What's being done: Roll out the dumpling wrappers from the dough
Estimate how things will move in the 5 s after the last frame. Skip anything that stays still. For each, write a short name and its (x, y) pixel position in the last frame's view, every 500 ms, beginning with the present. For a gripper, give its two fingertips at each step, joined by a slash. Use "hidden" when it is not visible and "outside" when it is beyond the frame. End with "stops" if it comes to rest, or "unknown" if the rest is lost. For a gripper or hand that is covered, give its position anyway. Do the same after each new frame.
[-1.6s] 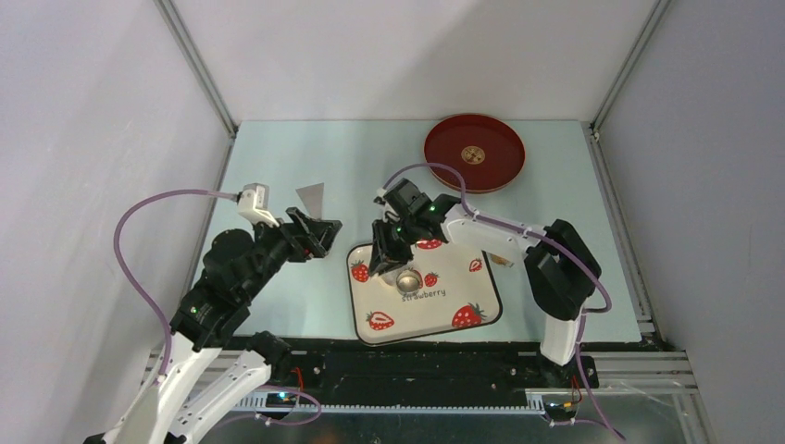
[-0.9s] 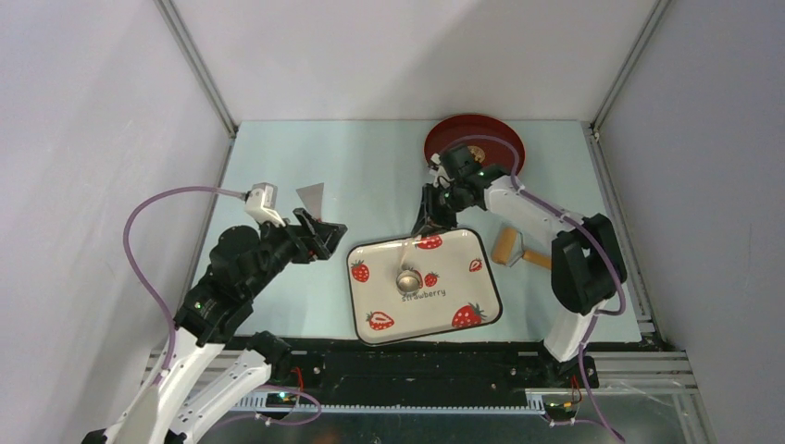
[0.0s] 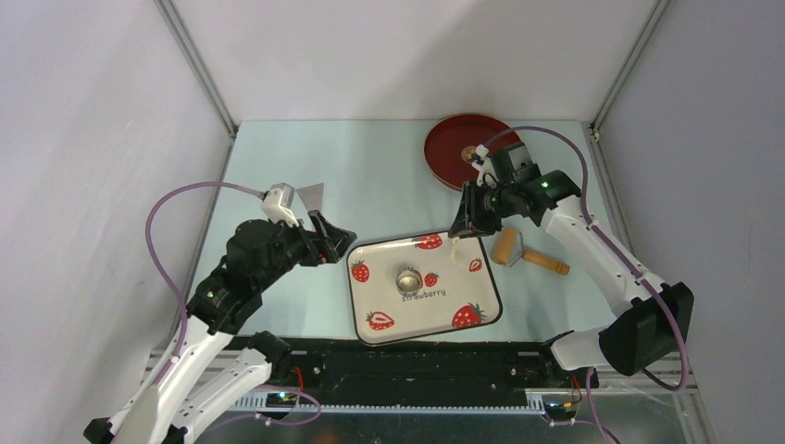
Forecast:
dough scrap strip: (455, 248) (455, 254) (455, 261) stops
metal ring cutter: (408, 281) (408, 281) (408, 281) (408, 281) (408, 281) (408, 281) (408, 281) (409, 280) (409, 276) (376, 260) (320, 256)
robot's left gripper: (327, 235)/(354, 233) (326, 237)/(354, 235) (326, 237)/(355, 236) (336, 248)/(363, 244) (372, 283)/(390, 279) (389, 288)/(400, 286) (397, 282)/(402, 281) (399, 282)/(399, 282) (400, 274)/(400, 274) (374, 260)/(374, 260) (306, 260)/(306, 260)
robot's right gripper: (450, 234)/(457, 235) (455, 238)/(462, 239) (454, 245)/(468, 246) (447, 244)/(463, 246) (457, 283)/(472, 287) (480, 278)/(493, 285) stops

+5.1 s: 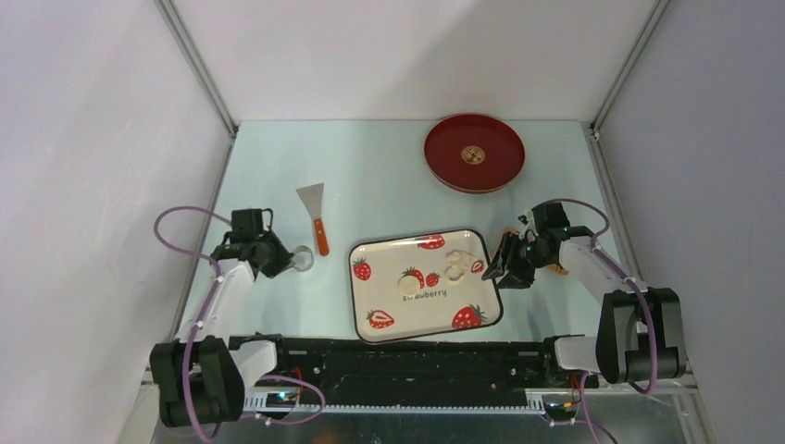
orange-handled metal scraper: (315, 216) (315, 216) (315, 216) (315, 216) (315, 216) (315, 216) (318, 219) (327, 226) (331, 241) (334, 253) (337, 259)
round red plate: (473, 153) (473, 153) (473, 153) (473, 153) (473, 153) (470, 171) (467, 188) (464, 194) stops
robot's left gripper: (292, 263)/(292, 263) (280, 278)/(289, 270) (259, 263)/(283, 243) (285, 242)/(310, 228) (302, 241)/(328, 230) (310, 243)/(334, 234) (317, 236)/(329, 233) (327, 244)/(332, 244) (329, 255)/(334, 255) (327, 282)/(345, 282) (336, 274)/(342, 274)
robot's right gripper: (484, 277)/(497, 285) (486, 274)/(500, 281) (473, 205)/(487, 209) (456, 169)/(463, 170) (463, 183)/(464, 183) (459, 206)/(459, 206) (456, 228)/(457, 228) (465, 236)/(465, 237) (469, 237)/(471, 237) (472, 246)/(475, 247) (472, 245)/(475, 246)

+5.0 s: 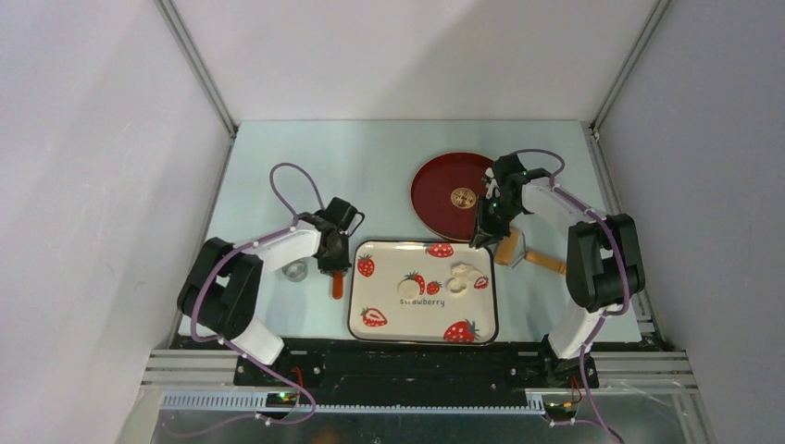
orange-handled metal scraper: (337, 259) (329, 262) (335, 255) (364, 288) (371, 322) (375, 336) (379, 330) (382, 326) (384, 323) (377, 324) (372, 326)
robot's left gripper: (337, 274)/(341, 274) (329, 277)/(331, 277) (331, 279)/(332, 279) (352, 313)/(353, 314) (360, 350)/(361, 351) (357, 362)/(359, 363) (359, 358)/(361, 359) (362, 350)/(363, 350) (363, 348)/(364, 349) (360, 349)/(361, 349) (353, 354)/(354, 355)
robot's right gripper: (472, 245)/(475, 246) (463, 244)/(484, 249) (472, 251)/(496, 260) (483, 256)/(504, 264) (489, 282)/(503, 288) (490, 282)/(498, 286) stops

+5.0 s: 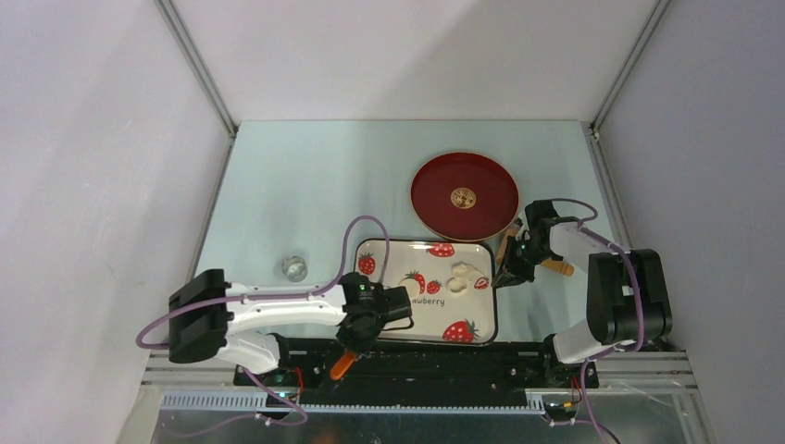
orange-handled metal scraper: (372, 326) (373, 323) (371, 321) (374, 319) (378, 319) (381, 316) (384, 313) (388, 309) (394, 300) (396, 284) (407, 260)
robot's left gripper: (353, 354)/(355, 355) (359, 347)/(361, 348) (354, 348)/(355, 349) (355, 348)/(356, 348) (358, 347)/(360, 347) (359, 346)/(361, 347) (365, 341)/(366, 341) (369, 337)/(370, 338) (377, 328)/(378, 329) (377, 312)/(378, 313) (394, 281)/(395, 282)

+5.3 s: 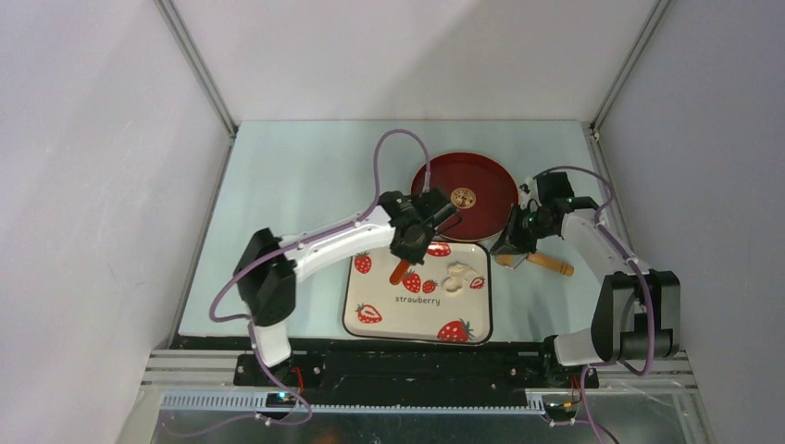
orange-handled metal scraper: (423, 234) (443, 210) (446, 207) (446, 206) (447, 210) (448, 211) (448, 211) (444, 212) (436, 206) (420, 197) (367, 192)
robot's left gripper: (409, 259)/(410, 260) (429, 235)/(431, 235) (436, 231)/(437, 231) (435, 230)/(436, 230) (435, 233)/(437, 233) (433, 233)/(434, 233) (432, 233)/(434, 233) (429, 235)/(430, 235) (421, 233)/(422, 233) (408, 216)/(409, 216) (353, 213)/(355, 213)
robot's right gripper: (492, 251)/(492, 251) (479, 219)/(479, 219) (462, 197)/(462, 197) (454, 200)/(454, 200) (461, 208)/(461, 208) (460, 208)/(460, 208) (463, 207)/(463, 207) (463, 206)/(463, 206) (463, 207)/(463, 207) (464, 209)/(464, 209) (476, 215)/(478, 216)

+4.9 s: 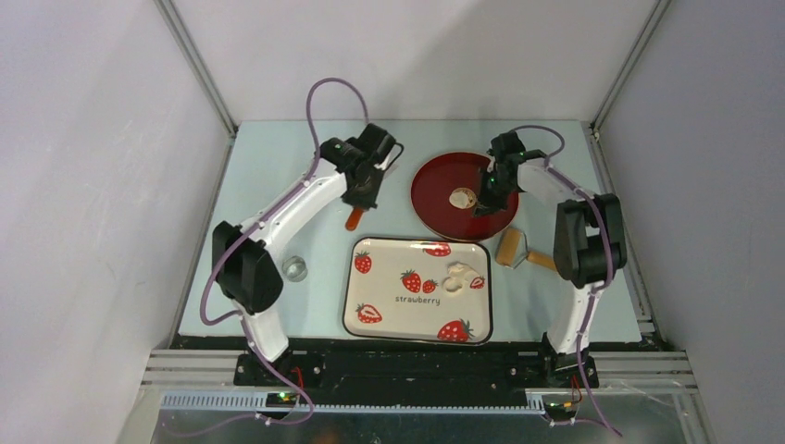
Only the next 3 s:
orange-handled metal scraper: (372, 188) (329, 228) (330, 242) stops
robot's left gripper: (361, 207)/(362, 207) (322, 247)/(323, 247) (318, 255)/(332, 256) (309, 236)/(343, 233) (277, 217)/(310, 209) (261, 233)/(294, 225) (251, 238)/(285, 228)
robot's right gripper: (474, 215)/(475, 215) (497, 227)/(504, 230) (504, 238)/(513, 242) (501, 234)/(530, 246) (512, 233)/(542, 244) (515, 240)/(546, 244) (520, 228)/(553, 232)

